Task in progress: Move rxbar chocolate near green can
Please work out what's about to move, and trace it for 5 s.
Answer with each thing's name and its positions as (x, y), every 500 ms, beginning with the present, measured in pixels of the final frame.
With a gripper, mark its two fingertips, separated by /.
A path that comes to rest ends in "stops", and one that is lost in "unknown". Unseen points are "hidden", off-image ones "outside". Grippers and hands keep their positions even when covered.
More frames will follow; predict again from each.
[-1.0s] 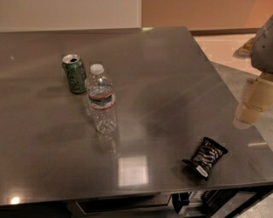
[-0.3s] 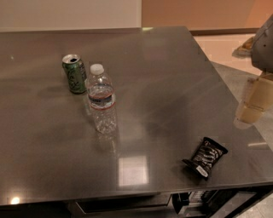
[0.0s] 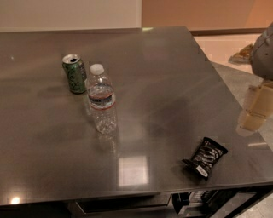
black chocolate rxbar: (206, 157) (206, 157) (206, 157) (206, 157) (206, 157) (206, 157) (206, 157) (206, 157) (205, 151) (209, 156) (210, 154)
robot gripper: (229, 61)/(242, 134) (216, 75)/(241, 148) (205, 89)/(240, 163) (197, 104)/(238, 175) (191, 113)/(236, 182) (188, 121)/(232, 185) (189, 131)/(223, 181) (189, 140)/(214, 176) (190, 146)/(203, 166) (194, 150)/(208, 170) (196, 147)/(208, 166)

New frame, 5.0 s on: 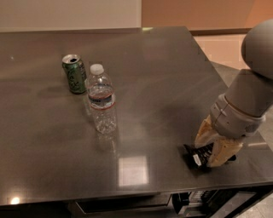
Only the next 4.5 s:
black chocolate rxbar: (210, 154) (199, 130) (185, 114) (169, 101) (154, 89) (139, 83) (128, 80) (119, 79) (113, 81) (111, 81)
robot gripper: (196, 147)/(208, 166) (188, 125)/(196, 139) (176, 110)/(181, 121) (161, 98)/(165, 108) (147, 86)/(150, 95) (133, 80)/(136, 89) (122, 78)/(124, 86) (114, 78)/(115, 86) (108, 80)/(110, 88) (106, 77)/(108, 86)

